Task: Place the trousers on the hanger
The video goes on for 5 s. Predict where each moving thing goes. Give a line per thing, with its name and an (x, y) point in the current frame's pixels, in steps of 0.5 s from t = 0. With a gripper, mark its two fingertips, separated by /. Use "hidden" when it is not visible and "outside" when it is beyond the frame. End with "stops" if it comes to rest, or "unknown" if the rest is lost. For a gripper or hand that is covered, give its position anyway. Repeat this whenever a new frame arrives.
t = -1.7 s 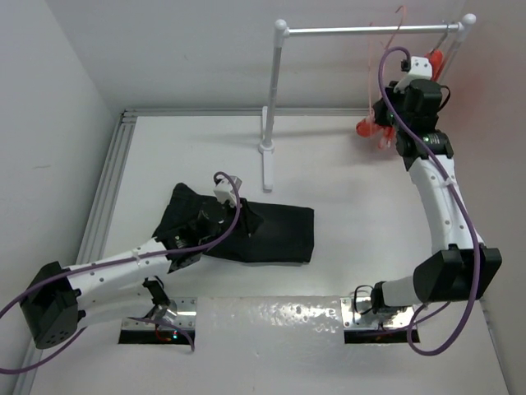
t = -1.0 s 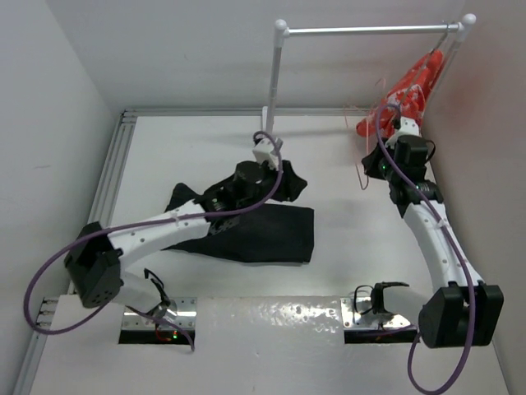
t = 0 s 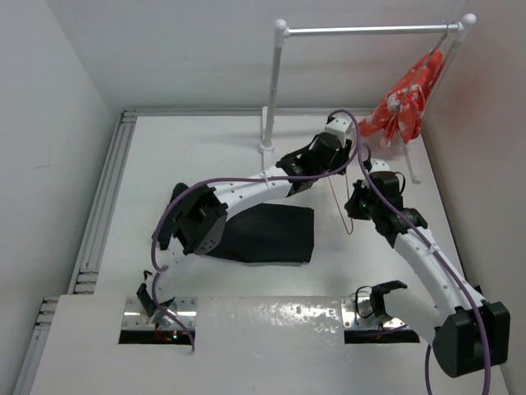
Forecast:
black trousers: (238, 229) (238, 229) (238, 229) (238, 229) (238, 229) (239, 228) (253, 227) (277, 227) (283, 228) (286, 226) (295, 217)
pink wire hanger: (340, 184) (338, 186) (333, 194) (318, 216) (315, 227) (313, 228) (299, 228) (277, 229) (274, 229) (281, 222) (292, 200)
robot's left gripper: (338, 156)/(348, 160) (347, 155)/(350, 156) (334, 168)/(336, 168) (314, 193)/(316, 193) (304, 203)/(306, 202) (302, 203)/(304, 203) (288, 203)/(290, 203) (263, 205)/(265, 205) (267, 204)/(269, 204) (275, 200)/(277, 200) (292, 165)/(294, 165)
robot's right gripper: (347, 205)/(347, 205) (344, 206)/(344, 206) (340, 206)/(363, 210) (339, 223)/(339, 223) (313, 236)/(317, 237) (309, 238)/(313, 238) (323, 228)/(323, 228) (357, 230)/(357, 230) (359, 233)/(359, 233) (343, 225)/(361, 233) (289, 210)/(300, 209)

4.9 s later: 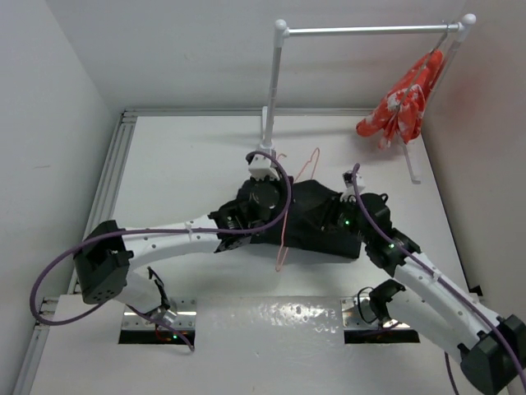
black trousers: (296, 218) (293, 213) (291, 210) (290, 209) (289, 206) (297, 189) (313, 151) (318, 137) (341, 128) (332, 134) (334, 128)
pink wire hanger: (293, 202) (290, 192) (289, 185) (289, 182) (290, 175) (299, 147) (321, 96) (333, 84) (354, 69) (349, 79) (346, 76)
robot's left gripper: (290, 176)/(292, 176) (290, 157)/(293, 157) (290, 157)/(293, 157) (289, 155)/(291, 155) (283, 142)/(296, 143) (248, 124)/(267, 123) (230, 170)/(245, 170) (231, 184)/(246, 184) (234, 188)/(249, 189) stops
robot's right gripper: (303, 212)/(307, 212) (275, 204)/(284, 202) (274, 194)/(283, 192) (266, 198)/(268, 198) (272, 193)/(273, 193) (278, 163)/(278, 163) (298, 102)/(299, 102) (314, 91)/(314, 91) (335, 75)/(335, 75) (334, 92)/(335, 94) (343, 85)/(359, 101)

